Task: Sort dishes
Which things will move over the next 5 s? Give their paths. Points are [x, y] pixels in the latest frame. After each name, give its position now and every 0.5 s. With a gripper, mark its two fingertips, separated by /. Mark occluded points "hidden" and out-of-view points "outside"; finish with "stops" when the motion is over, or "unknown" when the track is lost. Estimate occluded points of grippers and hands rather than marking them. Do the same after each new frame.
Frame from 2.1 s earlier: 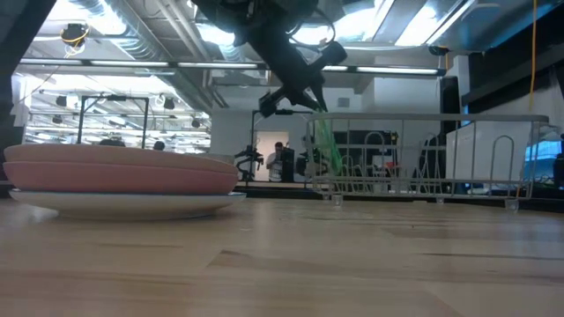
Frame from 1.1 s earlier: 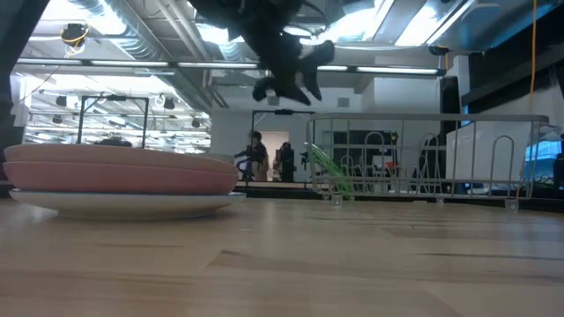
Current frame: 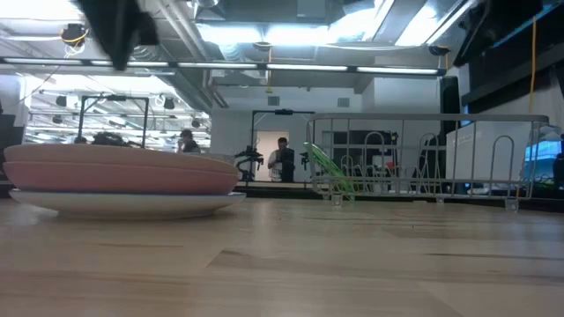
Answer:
translucent teal plate: hidden hidden hidden hidden hidden hidden hidden [185, 124] [256, 65] [358, 16] [349, 53]
peach plate: [121, 165] [121, 165] [121, 165] [121, 165] [126, 167] [132, 168] [136, 168] stops
pink plate: [121, 179] [121, 179] [121, 179] [121, 179] [124, 179] [130, 180] [134, 180] stops
robot's left gripper: [118, 72]/[109, 60] [61, 127]/[41, 122] [74, 146]/[52, 146] [60, 153]/[34, 153] [93, 172]/[72, 178] [99, 182]/[78, 189] [98, 187]/[97, 187] [149, 109]/[149, 109] [258, 19]/[258, 19] outside [338, 26]/[338, 26]
robot's right gripper: [461, 58]/[453, 64] [446, 53]/[439, 63] [438, 41]/[431, 53] [436, 40]/[430, 52] [436, 40]/[430, 52] [436, 39]/[429, 51] [437, 39]/[429, 51] [435, 40]/[429, 51] [429, 2]/[422, 14] outside outside

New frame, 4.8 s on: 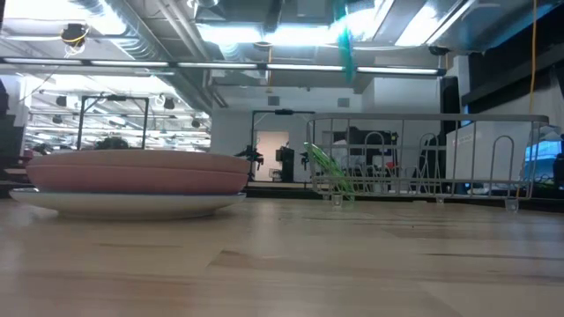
translucent teal plate: [344, 32] [356, 85] [348, 120] [344, 142] [345, 153] [342, 163] [340, 170] stops
robot's left gripper: outside [355, 49]/[355, 49] [349, 82]/[349, 82] [344, 103]/[344, 103] [335, 114]/[337, 112] [325, 126]/[332, 119] [320, 61]/[323, 54] [217, 13]/outside [195, 59]/[198, 29] [180, 144]/[183, 129] [193, 169]/[198, 164]
robot's right gripper: outside outside outside outside outside outside outside [465, 24]/[458, 34] [444, 39]/[435, 53] [434, 44]/[425, 58] [433, 41]/[424, 55]

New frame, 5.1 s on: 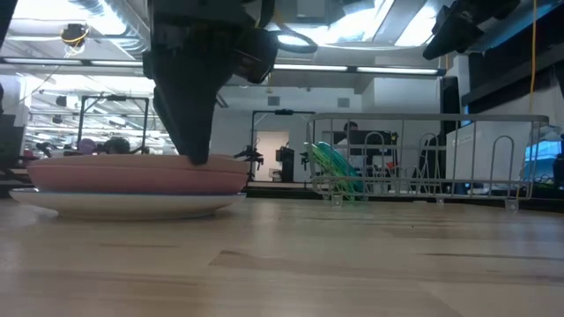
peach plate: [138, 170] [139, 172] [146, 164] [157, 142] [168, 119] [264, 39] [352, 2] [357, 64] [360, 115] [363, 123] [363, 126]
pink plate: [137, 180] [139, 180] [144, 181] [149, 181] [154, 181] stops
white plate with blue pattern: [128, 203] [128, 203] [130, 203] [134, 203] [139, 203] stops
robot's left gripper: [194, 169]/[200, 164] [190, 192]/[194, 192] [184, 174]/[185, 174] [181, 171]/[181, 171] [198, 61]/[198, 61] outside outside outside [363, 61]/[363, 61] [365, 74]/[365, 74] [362, 83]/[363, 82]
robot's right gripper: [433, 41]/[423, 55] [433, 41]/[424, 55] [433, 41]/[424, 55] [433, 41]/[424, 55] [433, 42]/[424, 56] outside outside outside outside outside outside

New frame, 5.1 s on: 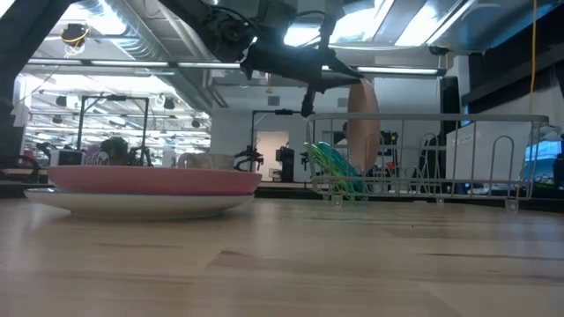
peach plate: [363, 127] [346, 138] [342, 143] [346, 151] [346, 155] [345, 158] stops
robot's left gripper: [362, 86]/[362, 83] [347, 107]/[352, 98] [345, 112]/[349, 102] [338, 123]/[342, 114] [323, 125]/[327, 117] [313, 124]/[316, 116] [304, 115]/[307, 107] [298, 47]/[300, 35] [227, 69]/[228, 54] [162, 142]/[162, 132] [121, 152]/[115, 141]
robot's right gripper: outside outside outside outside outside outside outside outside/[473, 2] [470, 2]/[459, 18] [446, 30]/[437, 44] [434, 46]/[426, 59]

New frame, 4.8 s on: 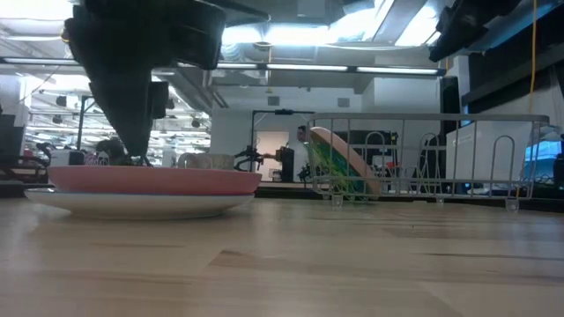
pink plate: [154, 181] [154, 181] [154, 181] [154, 182] [154, 183] [165, 154] [219, 102] [335, 28] [372, 22] [381, 65] [377, 107]
robot's left gripper: [137, 153]/[134, 142] [128, 153]/[120, 144] [120, 159]/[111, 152] [107, 191]/[94, 188] [135, 194]/[129, 195] [129, 173]/[129, 173] outside outside outside [373, 26]/[373, 26] [370, 64]/[370, 64]
robot's right gripper: [438, 47]/[430, 58] [433, 46]/[426, 58] [433, 46]/[426, 58] [433, 46]/[426, 58] [430, 42]/[423, 55] [428, 39]/[420, 52] outside outside outside outside outside

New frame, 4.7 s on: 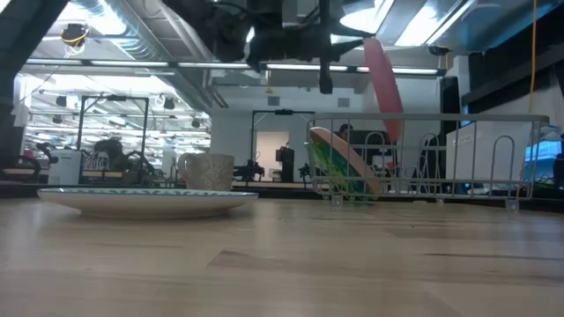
pink plate: [383, 91] [373, 118] [367, 135] [366, 134] [363, 135] [360, 137] [360, 137] [357, 143] [355, 147] [353, 152] [353, 154]
robot's left gripper: [375, 35]/[375, 35] [364, 70]/[364, 70] [363, 89]/[363, 87] [363, 92]/[366, 82] [359, 92]/[362, 82] [351, 94]/[353, 85] [343, 94]/[344, 86] [338, 107]/[338, 101] [341, 108]/[342, 104] [332, 114]/[333, 110] [323, 126]/[325, 122]

